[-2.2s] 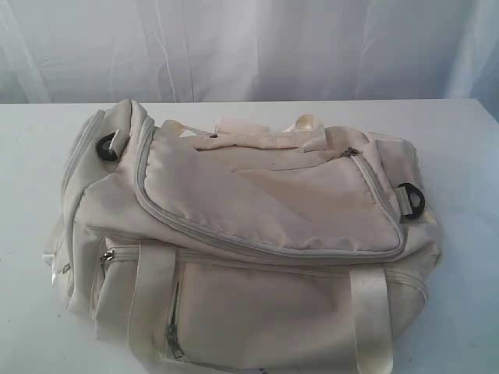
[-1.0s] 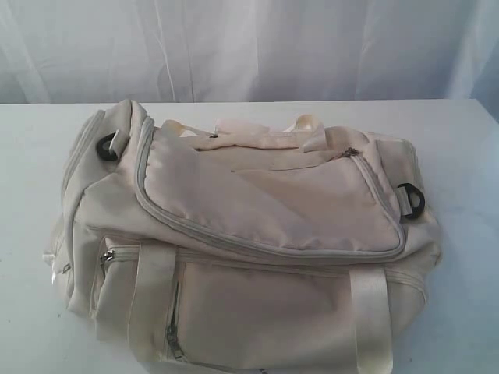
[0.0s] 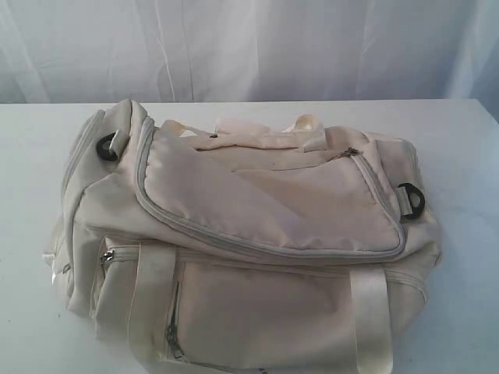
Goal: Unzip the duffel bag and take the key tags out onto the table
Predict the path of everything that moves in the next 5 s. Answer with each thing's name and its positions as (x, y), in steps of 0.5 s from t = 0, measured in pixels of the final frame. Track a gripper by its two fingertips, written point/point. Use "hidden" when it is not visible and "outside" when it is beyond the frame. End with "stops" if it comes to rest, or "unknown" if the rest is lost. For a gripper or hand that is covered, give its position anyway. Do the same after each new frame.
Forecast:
robot's left gripper: outside outside (103, 186)/(105, 188) (122, 205)/(124, 207) (125, 206)/(126, 208) (124, 206)/(126, 209) stops
robot's right gripper: outside outside (360, 90)/(360, 90) (315, 132)/(334, 122) (326, 177)/(350, 161) (335, 157)/(343, 152) (302, 163)/(323, 144) (326, 173)/(338, 147) (328, 179)/(340, 153) (327, 188)/(339, 162) (335, 176)/(338, 170)

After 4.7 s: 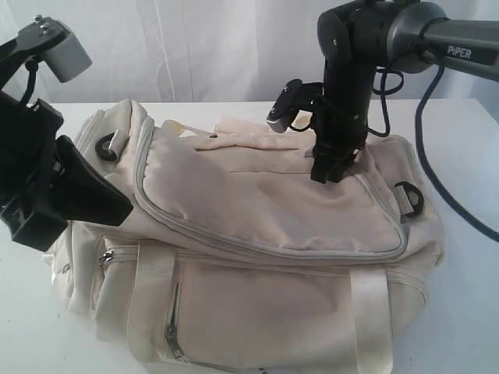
robot's right gripper: (332, 182)/(341, 165) (336, 169)/(339, 163) (339, 140)/(343, 135) (345, 122)/(351, 117) (350, 136)/(356, 132) (335, 152)/(362, 133) (329, 149)/(353, 127) (323, 155)/(336, 143) (327, 163)/(338, 153) (328, 144)/(329, 143) (342, 127)/(342, 127)

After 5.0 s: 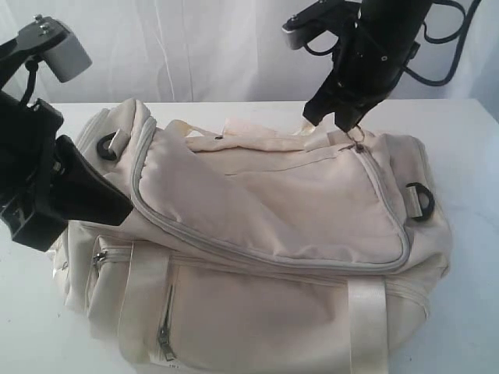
robot's left gripper: (126, 210)/(128, 212) (126, 210)/(128, 212) (126, 209)/(128, 211) (139, 122)/(141, 124) (252, 135)/(254, 135) (295, 140)/(322, 125) (331, 139)/(333, 138) (326, 105)/(328, 104) stops
robot's right gripper: (342, 127)/(342, 127) (363, 150)/(364, 150) (382, 176)/(383, 176) (387, 190)/(388, 190) (376, 187)/(377, 187) (373, 183)/(374, 182) (373, 182)/(374, 182) (371, 178)/(372, 178) (382, 211)/(383, 210) (405, 236)/(407, 236) (420, 278)/(421, 278)

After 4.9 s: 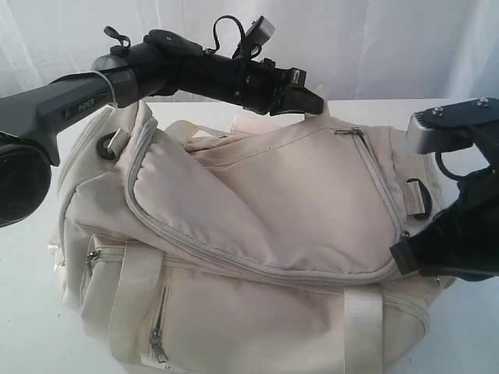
robot's left gripper: (323, 105)/(325, 104) (322, 103)/(324, 102) (320, 102)/(322, 100) (313, 103)/(324, 96) (299, 88)/(321, 81) (281, 75)/(283, 75) (260, 175)/(262, 176) (351, 303)/(356, 305) (348, 310)/(405, 328) (344, 299)/(398, 315) (343, 290)/(397, 310)
robot's right gripper: (422, 270)/(424, 269) (380, 310)/(381, 310) (352, 299)/(354, 298) (341, 307)/(348, 305) (333, 268)/(381, 247) (411, 200)/(473, 179) (403, 225)/(455, 205) (372, 227)/(419, 209) (361, 250)/(405, 235) (373, 242)/(377, 241) (368, 238)/(372, 237)

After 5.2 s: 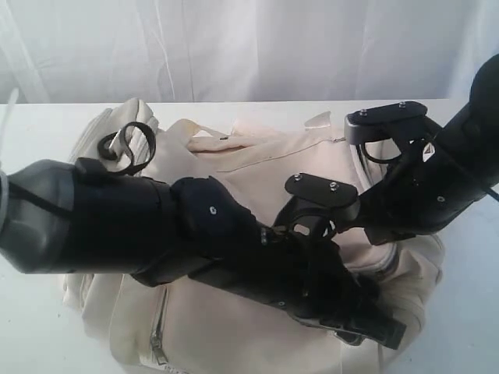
robot's left gripper: (347, 296)/(401, 317) (371, 295)/(426, 316) (375, 304)/(427, 325) (397, 313)/(401, 314) (375, 312)/(379, 314) (341, 292)/(413, 317) (357, 307)/(381, 319) (340, 297)/(346, 300) (334, 287)/(340, 289) (346, 263)/(353, 266) (362, 260)/(415, 289)
robot's right gripper: (368, 238)/(371, 238) (379, 238)/(382, 237) (383, 240)/(386, 239) (383, 240)/(387, 239) (369, 239)/(372, 239) (348, 211)/(351, 212) (364, 218)/(367, 219) (391, 215)/(395, 216) (401, 219)/(405, 219) (406, 201)/(410, 201) (405, 200)/(409, 200)

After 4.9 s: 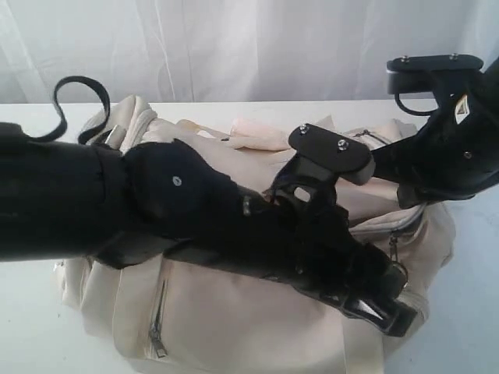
robot's left gripper: (362, 257)/(413, 284) (357, 250)/(411, 276) (378, 241)/(434, 264) (378, 247)/(423, 265) (387, 242)/(428, 259) (386, 253)/(426, 275) (347, 246)/(383, 265) (299, 242)/(331, 260) (251, 246)/(277, 264) (136, 227)/(161, 246) (60, 184)/(88, 203)
robot's right gripper: (406, 201)/(410, 201) (402, 191)/(406, 193) (400, 188)/(404, 189) (401, 187)/(405, 188) (406, 184)/(410, 185) (410, 186)/(414, 187) (412, 187)/(416, 188) (413, 187)/(417, 188) (416, 185)/(420, 186) stops

